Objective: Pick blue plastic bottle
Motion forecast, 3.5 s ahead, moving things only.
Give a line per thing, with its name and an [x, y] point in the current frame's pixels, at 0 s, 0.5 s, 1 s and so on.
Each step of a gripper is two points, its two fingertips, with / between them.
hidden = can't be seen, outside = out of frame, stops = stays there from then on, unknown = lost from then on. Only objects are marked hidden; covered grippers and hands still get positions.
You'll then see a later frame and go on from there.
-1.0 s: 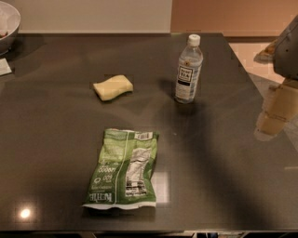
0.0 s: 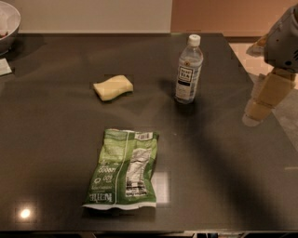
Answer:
clear plastic bottle with white cap: [189, 71] [189, 71] [189, 71] [189, 71] [189, 71] [187, 67] [185, 59] [184, 45]
robot gripper: [249, 122]/[249, 52] [230, 107]/[235, 46] [210, 95]/[219, 44] [197, 88]/[207, 46] [184, 80]/[195, 48] [182, 71]/[188, 54] [180, 64]/[185, 51] [179, 48]/[184, 35]

